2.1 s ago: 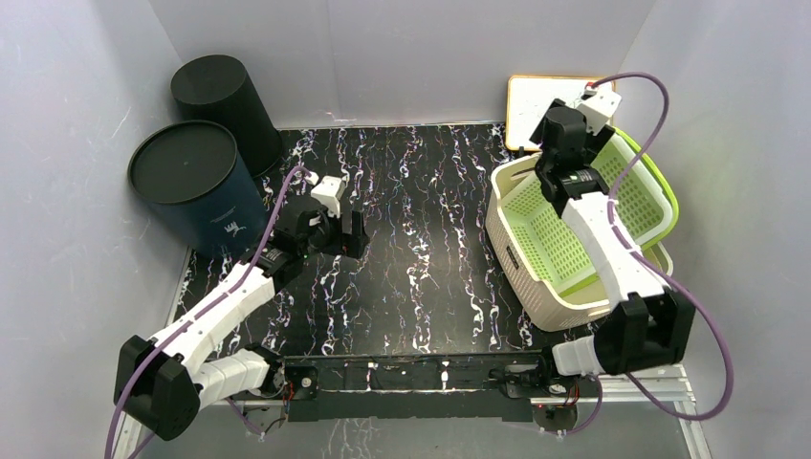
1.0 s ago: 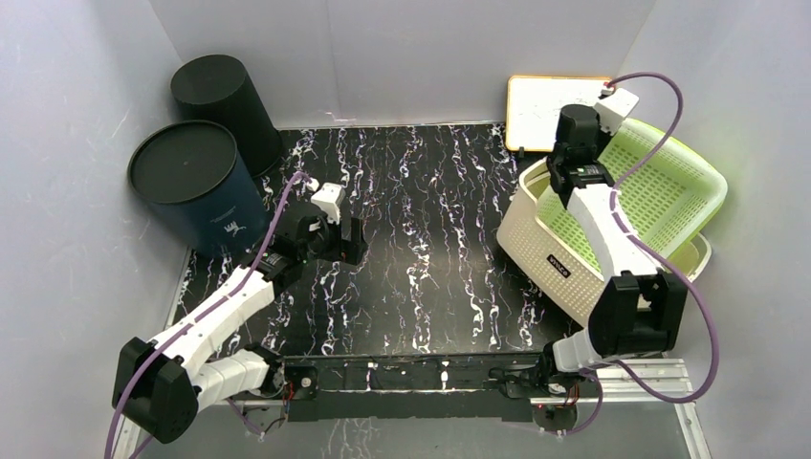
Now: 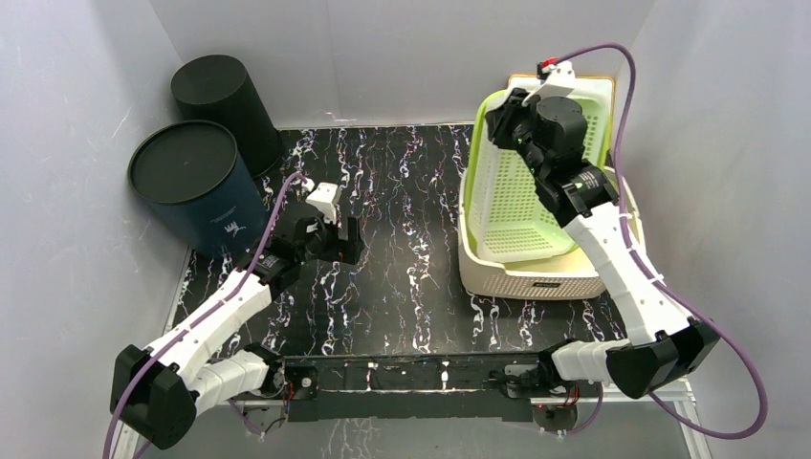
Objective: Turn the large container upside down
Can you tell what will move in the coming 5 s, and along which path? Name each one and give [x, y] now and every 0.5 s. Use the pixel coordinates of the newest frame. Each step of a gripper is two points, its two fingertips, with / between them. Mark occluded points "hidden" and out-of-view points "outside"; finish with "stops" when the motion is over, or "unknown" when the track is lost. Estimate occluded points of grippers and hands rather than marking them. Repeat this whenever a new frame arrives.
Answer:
white perforated basket: [536, 175] [511, 162] [469, 144] [405, 163] [376, 175] [368, 171] [340, 192] [329, 232] [335, 228] [354, 228] [359, 230]
lime green tub: [539, 181] [527, 195] [527, 204] [524, 205] [522, 206] [521, 208] [522, 206] [523, 204] [525, 204] [533, 203] [532, 203]
large cream basket: [549, 231] [534, 228] [533, 228] [530, 229] [524, 230] [519, 232] stops
robot's left gripper: [329, 237]/[363, 244] [323, 228]/[360, 235] [286, 166]/[331, 167] [243, 146]/[294, 142] [224, 145]/[278, 139] [214, 146]/[268, 139] [201, 144]/[257, 136] [202, 145]/[259, 137] [205, 144]/[261, 137] [217, 150]/[272, 145] [227, 154]/[280, 149]
robot's right gripper: [489, 112]/[496, 113] [483, 99]/[489, 100] [462, 74]/[466, 73] [375, 115]/[376, 114] [303, 167]/[305, 163] [326, 124]/[329, 121] [298, 142]/[301, 139] [294, 184]/[296, 184] [320, 160]/[320, 160] [353, 157]/[355, 159] [367, 155]/[380, 158]

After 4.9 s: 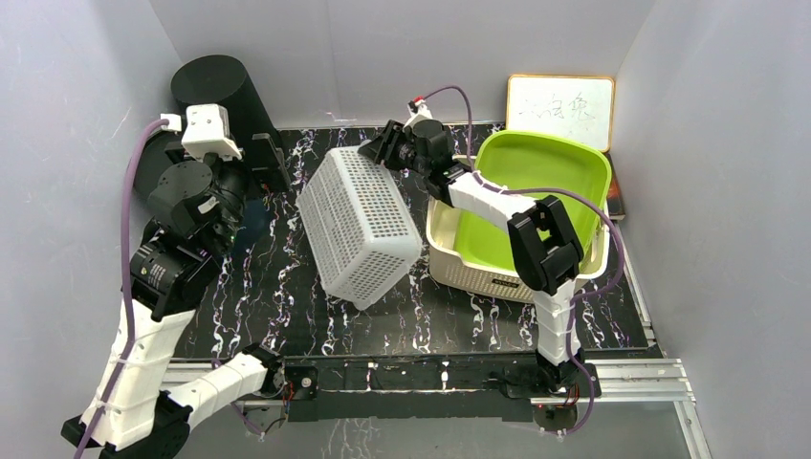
white perforated basket: [359, 227] [360, 250] [360, 250] [360, 250] [348, 242] [339, 214] [338, 183] [337, 174] [345, 174] stops
robot's left gripper: [226, 153]/[279, 149] [227, 154]/[280, 149] [239, 159]/[290, 156] [243, 165]/[294, 162] [243, 168]/[294, 165] [242, 169]/[293, 167] [249, 176]/[299, 176] [256, 182]/[305, 182] [263, 189]/[310, 189] stops
robot's right gripper: [362, 151]/[372, 154] [381, 175]/[396, 177] [380, 201]/[398, 197] [372, 234]/[393, 224] [350, 260]/[382, 238] [310, 212]/[344, 197] [325, 167]/[359, 163] [336, 151]/[370, 151] [347, 154]/[384, 145] [306, 218]/[336, 203] [318, 216]/[351, 206]

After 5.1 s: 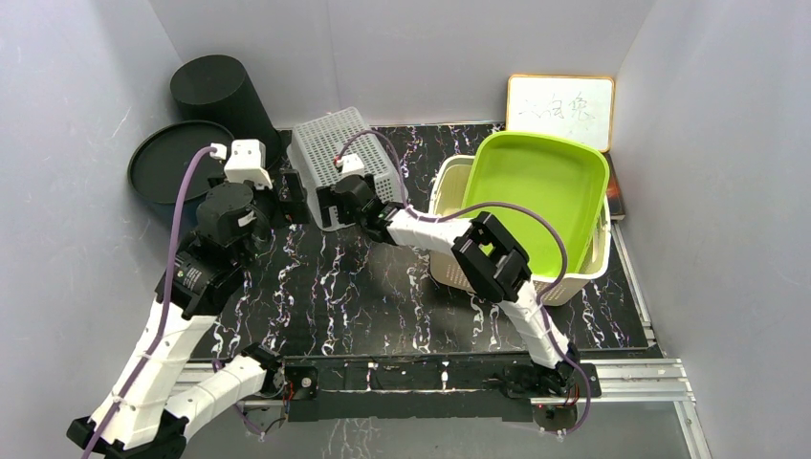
white perforated basket: [345, 169] [349, 165] [356, 165] [360, 162] [345, 172] [341, 173] [326, 176] [319, 180] stops
robot's left gripper: [257, 190]/[304, 188] [259, 197]/[306, 195] [261, 199]/[308, 198] [262, 204]/[308, 202] [262, 207]/[308, 206] [263, 208]/[308, 206] [263, 210]/[309, 208] [261, 210]/[307, 208] [268, 213]/[313, 212] [277, 212]/[321, 211] [277, 215]/[320, 214]
robot's right gripper: [324, 211]/[357, 202] [340, 199]/[374, 191] [364, 198]/[398, 190] [374, 179]/[410, 172] [390, 160]/[426, 159] [388, 160]/[423, 157] [353, 187]/[385, 177] [364, 160]/[401, 153] [438, 150]/[481, 154] [461, 179]/[501, 185] [473, 192]/[481, 193]

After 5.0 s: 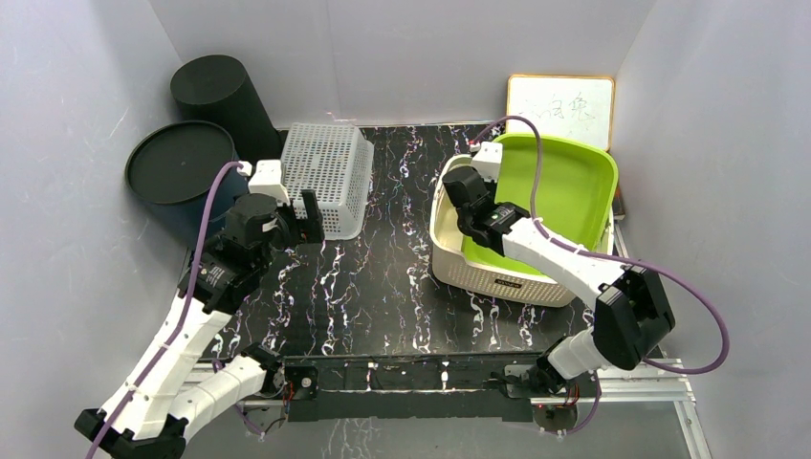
lime green tub: [539, 203] [544, 190] [542, 138] [466, 129] [364, 193] [323, 253] [335, 255] [351, 251] [358, 259] [362, 274] [362, 274]
large cream basket: [521, 231] [525, 227] [525, 227] [525, 227] [525, 227] [526, 227] [526, 227] [527, 226] [535, 221] stops
robot's left gripper: [277, 215]/[320, 214] [271, 191]/[317, 190] [261, 158]/[310, 158] [224, 141]/[276, 137] [203, 130]/[256, 123] [215, 134]/[269, 129] [221, 142]/[274, 137] [237, 151]/[288, 147] [243, 156]/[293, 152] [249, 159]/[299, 155] [256, 163]/[305, 160]
robot's right gripper: [473, 192]/[480, 193] [481, 172]/[485, 172] [478, 123]/[483, 123] [419, 115]/[422, 113] [358, 190]/[359, 189] [321, 244]/[321, 243] [354, 241]/[354, 241] [374, 245]/[379, 244] [396, 279]/[407, 278] [407, 277]/[421, 274] [390, 282]/[405, 272]

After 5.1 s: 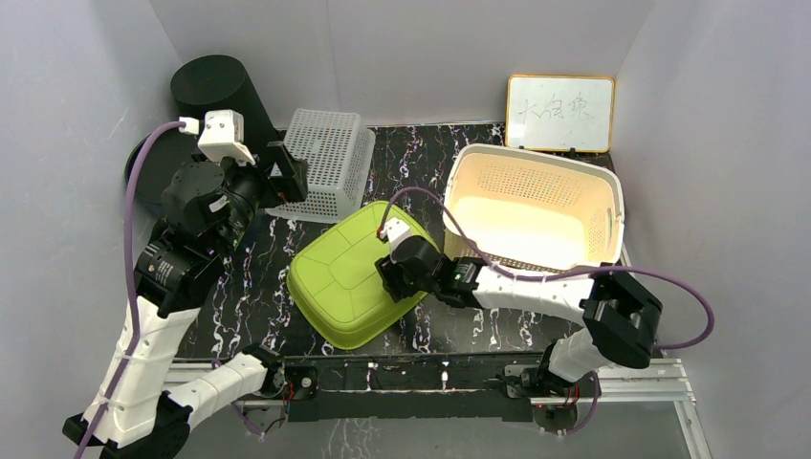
lime green tub: [362, 274] [335, 283] [313, 285] [313, 285] [298, 291] [272, 300] [258, 304] stops
robot's left gripper: [257, 163]/[306, 161] [259, 168]/[307, 165] [254, 173]/[302, 171] [262, 179]/[309, 178] [263, 180]/[310, 179] [262, 182]/[308, 181] [264, 185]/[311, 184] [265, 185]/[311, 184] [265, 185]/[312, 184] [261, 187]/[307, 186] [262, 192]/[308, 190]
robot's right gripper: [384, 286]/[399, 274] [328, 311]/[341, 298] [298, 318]/[310, 305] [343, 272]/[372, 258] [349, 286]/[382, 273] [313, 315]/[341, 299] [304, 309]/[331, 292] [348, 250]/[385, 232] [426, 204]/[464, 196] [435, 216]/[457, 209] [447, 215]/[452, 213]

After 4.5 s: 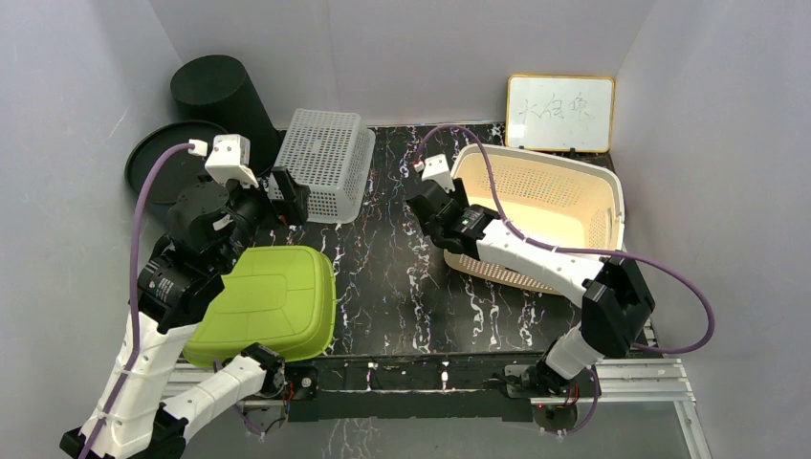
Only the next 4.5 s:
large cream basket: [533, 218] [536, 218] [445, 177] [374, 181] [393, 190] [450, 171] [455, 156] [453, 159] [438, 170] [438, 170]
robot's left gripper: [261, 187]/[307, 186] [261, 192]/[308, 191] [245, 171]/[294, 168] [233, 171]/[282, 169] [230, 172]/[280, 170] [236, 175]/[286, 173] [247, 181]/[295, 179] [257, 182]/[305, 181] [261, 184]/[308, 183] [289, 196]/[333, 197]
robot's right gripper: [435, 215]/[457, 209] [446, 215]/[452, 214] [411, 165]/[417, 164] [389, 171]/[392, 171] [426, 184]/[427, 185] [509, 181]/[508, 182] [513, 188]/[512, 191] [519, 202]/[519, 206] [512, 235]/[514, 239] [511, 157]/[540, 176]

